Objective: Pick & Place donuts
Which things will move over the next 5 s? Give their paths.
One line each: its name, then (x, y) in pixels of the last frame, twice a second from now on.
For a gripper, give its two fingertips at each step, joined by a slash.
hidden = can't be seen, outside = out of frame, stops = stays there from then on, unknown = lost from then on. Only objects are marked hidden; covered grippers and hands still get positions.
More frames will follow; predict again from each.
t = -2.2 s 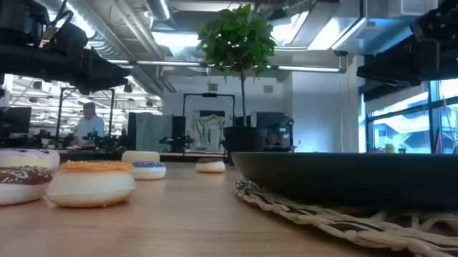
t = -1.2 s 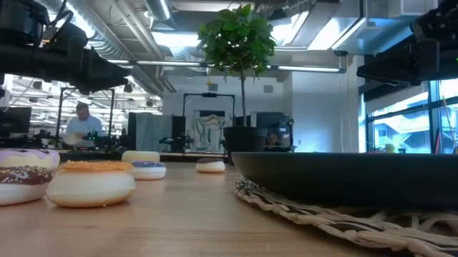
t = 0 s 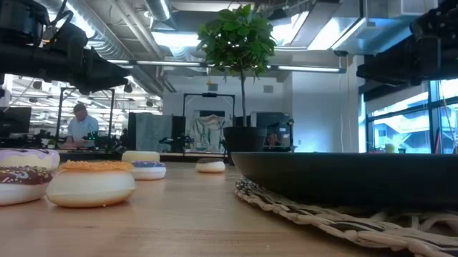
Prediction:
pale green frosted donut: hidden hidden hidden hidden hidden (333, 152) (381, 131) (445, 102) hidden hidden hidden
robot's right gripper: (357, 69)/(356, 74) (362, 57)/(355, 74) (360, 56)/(355, 73) (339, 89)/(347, 100) (324, 149)/(335, 153) (321, 165)/(326, 165) (368, 123)/(369, 124) outside outside outside (431, 82)/(436, 86)

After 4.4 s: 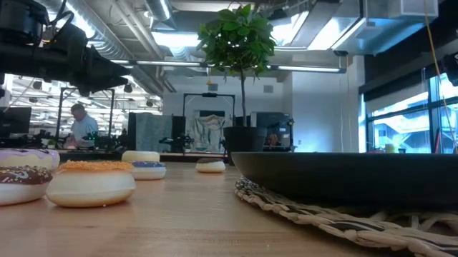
plain chocolate frosted donut: (210, 165) (210, 165) (210, 165) (210, 165) (210, 165) (216, 165) (227, 166) (228, 166) (237, 160) (256, 134) (276, 108)
robot's left gripper: (128, 81)/(130, 73) (128, 82)/(130, 71) (137, 62)/(132, 46) (186, 96)/(188, 87) (207, 129)/(210, 122) (202, 163)/(209, 164) (214, 151)/(224, 147) (215, 154)/(227, 151) (226, 160)/(239, 160) (229, 164)/(235, 165) (245, 139)/(246, 138)
robot's right gripper: outside (451, 85)/(457, 89) (377, 67)/(376, 74) (321, 78)/(315, 87) (290, 70)/(291, 78) (292, 65)/(293, 75) (293, 60)/(293, 71) (297, 65)/(296, 75) (297, 65)/(296, 75) (297, 66)/(296, 75) (310, 59)/(307, 70)

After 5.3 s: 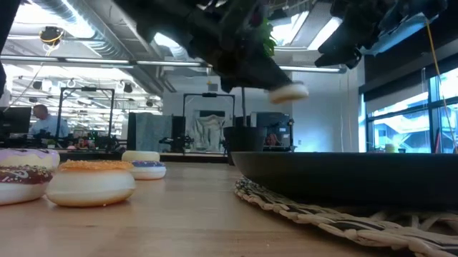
plain chocolate frosted donut: (288, 92) (302, 114) (317, 137) (331, 159) (333, 162) stops
blue frosted donut: (146, 171) (146, 171) (146, 171) (146, 171) (146, 171) (145, 171) (143, 171) (147, 162) (270, 86) (347, 84) (385, 119)
robot's left gripper: (292, 91)/(293, 91) (318, 132)/(319, 132) (332, 144)/(335, 143) (332, 146)/(340, 143) (243, 127)/(248, 125) (150, 141)/(158, 145) (139, 165)/(148, 169) (146, 157)/(149, 158) (282, 69)/(283, 68) (340, 101)/(341, 100) (380, 130)/(381, 129)
robot's right gripper: (318, 51)/(315, 64) (318, 55)/(316, 67) (318, 55)/(316, 68) (321, 60)/(319, 72) stops

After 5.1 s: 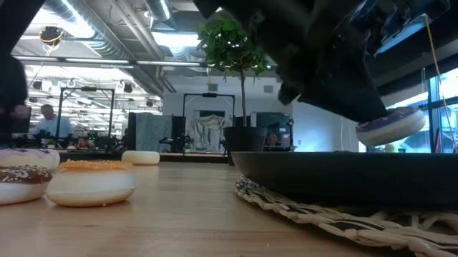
blue frosted donut: (391, 126) (418, 132) (413, 143) (409, 147) hidden hidden hidden hidden hidden hidden hidden
robot's left gripper: (385, 125)/(387, 124) (418, 140)/(420, 139) (406, 141)/(410, 140) (388, 150)/(396, 149) (326, 128)/(337, 125) (169, 137)/(170, 139) (134, 134)/(125, 135) (116, 137)/(110, 139) (117, 133)/(114, 136) (142, 130)/(141, 131) (127, 134)/(124, 135)

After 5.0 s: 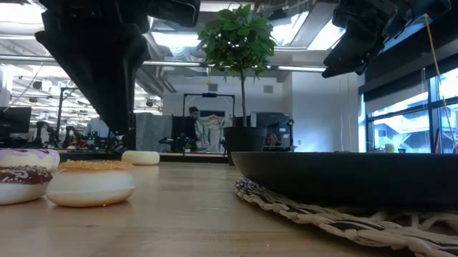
orange frosted donut: (91, 184) (91, 184) (84, 183) (108, 169) (247, 104) (336, 61) (379, 118) (379, 148) (376, 156) (374, 169) (374, 170)
robot's left gripper: (127, 134)/(124, 135) (123, 135)/(117, 135) (102, 172)/(95, 176) (92, 174)/(92, 174) (270, 94)/(270, 93) (325, 68)/(325, 68) (364, 115)/(364, 115) (361, 148)/(365, 148) (357, 153)/(362, 152) (346, 152)/(360, 150) (230, 106)/(233, 105)
robot's right gripper: (324, 64)/(322, 75) (326, 66)/(324, 78) (326, 66)/(324, 78) (326, 66)/(324, 78) (326, 66)/(324, 78) (326, 66)/(324, 78) (326, 66)/(325, 78) (327, 67)/(326, 79) (330, 71)/(329, 82) stops

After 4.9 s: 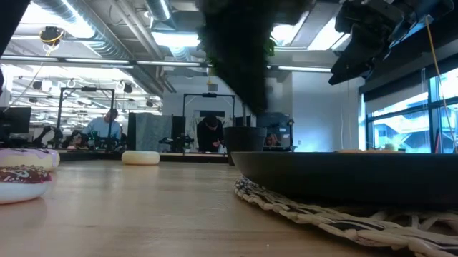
pink donut with purple drizzle: (24, 161) (24, 161) (24, 161) (20, 160) (38, 153) (115, 118) (222, 66) (244, 50) (245, 44) (249, 39) (253, 34)
robot's left gripper: (261, 116)/(265, 113) (124, 107)/(127, 107) (28, 145)/(37, 148) (6, 161)/(12, 164) (10, 167)/(10, 167) (166, 93)/(167, 93) (232, 52)/(232, 52) (238, 47)/(238, 47) (237, 35)/(237, 35) (234, 34)/(234, 34) (229, 34)/(233, 32)
robot's right gripper: (331, 72)/(329, 83) (331, 72)/(329, 82) (330, 71)/(328, 82) (330, 71)/(328, 82) (330, 71)/(328, 82) (310, 32)/(302, 44) (301, 26)/(293, 36) (297, 15)/(282, 31) (273, 24)/(272, 43) (252, 32)/(256, 44) (257, 32)/(258, 34)

